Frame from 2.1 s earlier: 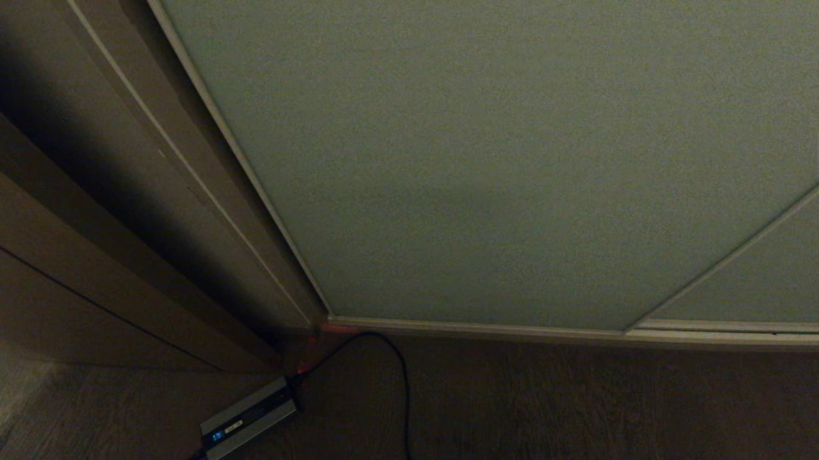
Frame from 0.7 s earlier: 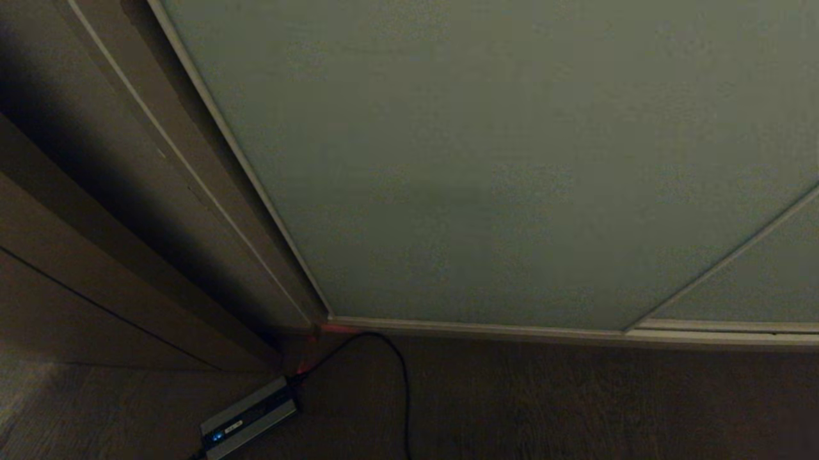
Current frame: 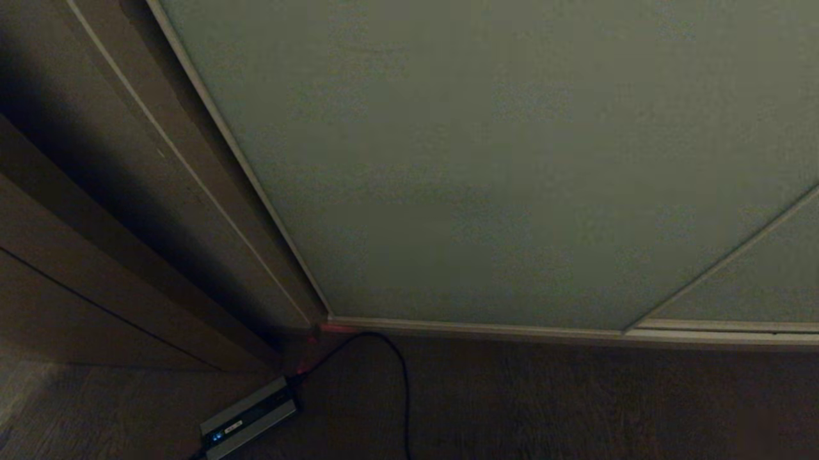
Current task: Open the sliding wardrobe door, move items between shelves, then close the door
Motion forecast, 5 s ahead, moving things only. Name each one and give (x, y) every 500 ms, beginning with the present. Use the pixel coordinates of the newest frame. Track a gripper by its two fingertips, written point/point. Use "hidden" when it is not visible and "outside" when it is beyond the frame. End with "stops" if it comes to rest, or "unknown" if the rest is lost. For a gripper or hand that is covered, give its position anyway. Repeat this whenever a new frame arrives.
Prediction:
pale green sliding wardrobe door: (496, 146) (496, 146) (496, 146) (496, 146) (496, 146) (496, 146) (496, 146) (497, 146) (502, 146) (516, 148) (544, 152)

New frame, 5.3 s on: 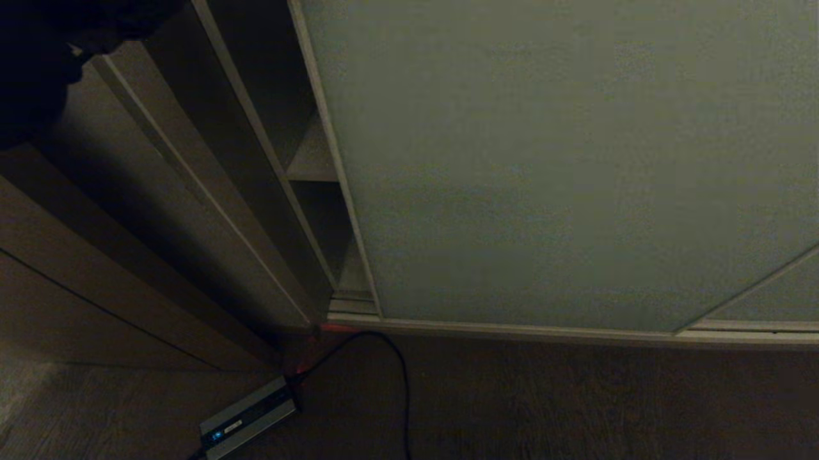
pale green sliding wardrobe door: (563, 155) (609, 160) (654, 170) (689, 184) (721, 205) (734, 236) (743, 261) (750, 274) (755, 282) stops
robot's left gripper: outside outside outside outside outside outside outside (7, 442)/(9, 442) (37, 454)/(38, 455) outside outside

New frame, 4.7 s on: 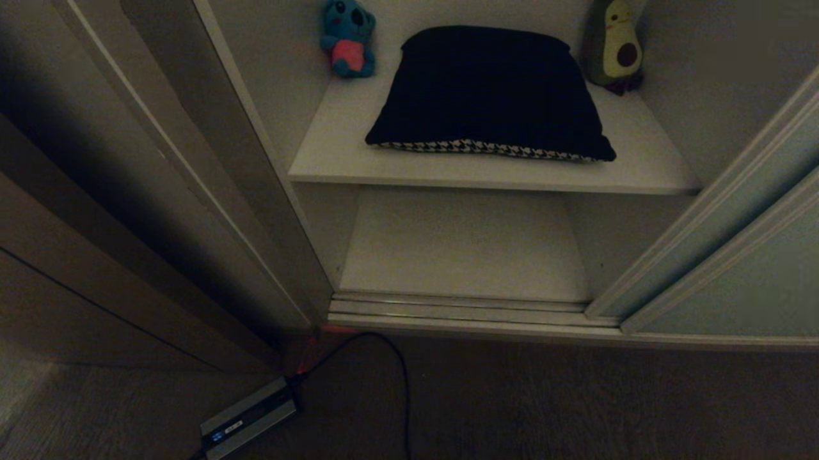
robot's left gripper: outside outside outside outside outside outside (99, 133)/(100, 133) (261, 112)/(263, 112) (336, 136)/(337, 136) (349, 148)/(365, 145) (351, 134)/(391, 125)
robot's right gripper: outside outside outside outside outside outside outside (762, 169)/(763, 170) (662, 173)/(663, 174) (617, 174)/(635, 180) (599, 165)/(633, 175)

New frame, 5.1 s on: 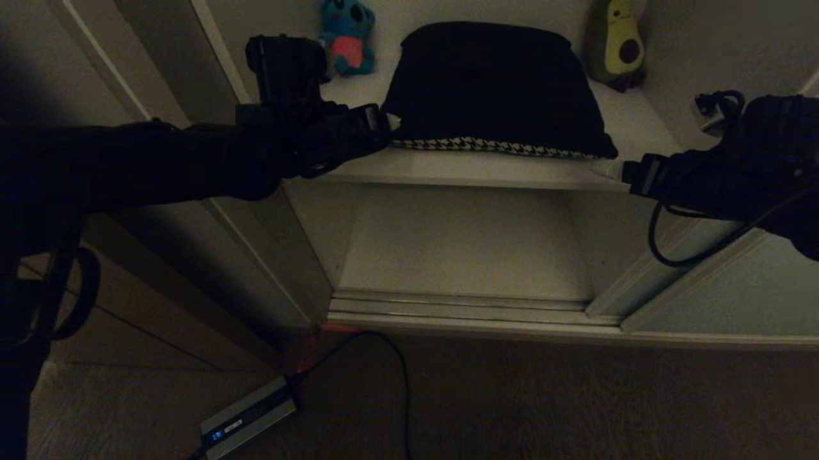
black and houndstooth cushion: (488, 93) (488, 93) (488, 93) (488, 93) (488, 93) (488, 93) (488, 93) (492, 93) (489, 98) (483, 105) (475, 113)
robot's left gripper: (353, 135)/(394, 125) (352, 145)/(397, 134) (355, 150)/(398, 140) (369, 147)/(410, 138) (374, 149)/(414, 143) (367, 145)/(407, 139) (372, 142)/(402, 138) (388, 142)/(388, 142) (390, 143)/(391, 143) (377, 159)/(378, 159) (367, 179)/(368, 179)
robot's right gripper: (597, 166)/(632, 176) (587, 165)/(623, 180) (592, 174)/(630, 189) (593, 179)/(631, 194) (594, 182)/(632, 196) (592, 185)/(630, 199) (592, 186)/(628, 201) (596, 188)/(632, 203) (606, 182)/(641, 198) (627, 176)/(664, 195) (626, 168)/(661, 188)

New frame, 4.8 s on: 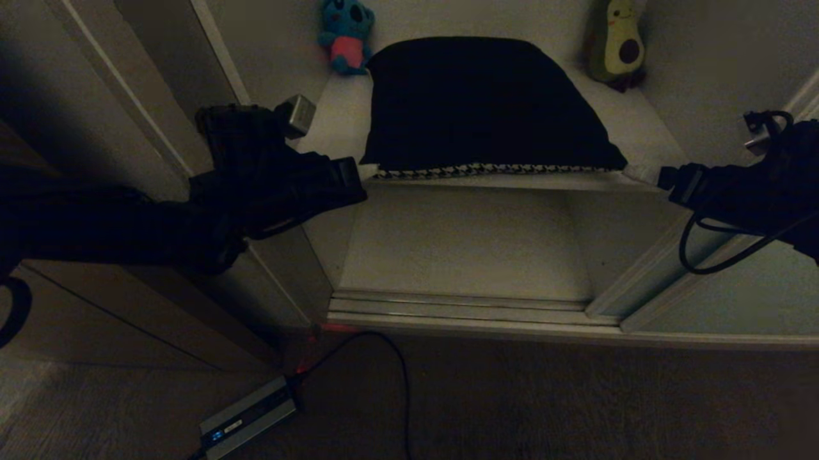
black and houndstooth cushion: (477, 111) (471, 116) (468, 118) (469, 117) (472, 116) (474, 117) (476, 118) (495, 120) (525, 124) (551, 134) (591, 153)
robot's left gripper: (371, 171)/(372, 171) (361, 182)/(362, 182) (357, 181)/(359, 181) (359, 180)/(360, 180) (363, 183)/(364, 182) (366, 179)/(367, 179) (368, 178)/(369, 178) (381, 157)/(383, 157) (400, 144)/(401, 143) (394, 124)/(396, 124) (378, 128)/(380, 128)
robot's right gripper: (628, 170)/(665, 189) (617, 166)/(650, 184) (598, 162)/(626, 182) (583, 153)/(609, 171) (586, 139)/(610, 158) (595, 139)/(610, 154) (603, 145)/(603, 146) (618, 147)/(619, 147) (651, 137)/(651, 138) (706, 123)/(706, 124) (796, 118)/(795, 120)

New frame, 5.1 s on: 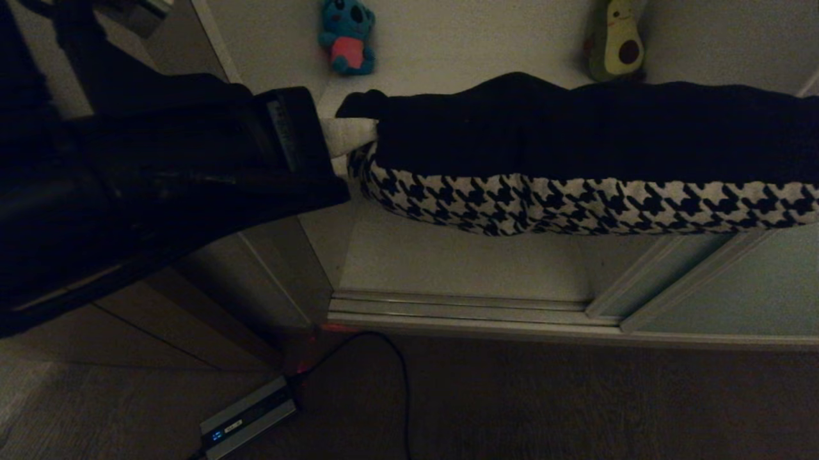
pale green sliding wardrobe door: (758, 286) (758, 286) (758, 286) (758, 286) (758, 286) (758, 286) (758, 285) (761, 280) (764, 275) (770, 268) (778, 260)
black and houndstooth cushion: (601, 158) (604, 247) (607, 336) (612, 301) (614, 290) (614, 300) (613, 306) (608, 304) (603, 302) stops
robot's left gripper: (369, 138)/(371, 138) (339, 179)/(341, 179) (308, 204)/(310, 205) (348, 206)/(350, 206) (418, 193)/(421, 193) (434, 211)/(437, 211) (423, 230)/(426, 231) (418, 224)/(421, 224) (418, 225)/(420, 225) (417, 247)/(420, 247) (418, 270)/(420, 271)
robot's right gripper: outside outside outside outside outside (798, 247)/(797, 249) (793, 251)/(792, 252) (779, 252)/(779, 253) (771, 255)/(770, 256) (764, 266)/(763, 267) (758, 276)/(757, 277)

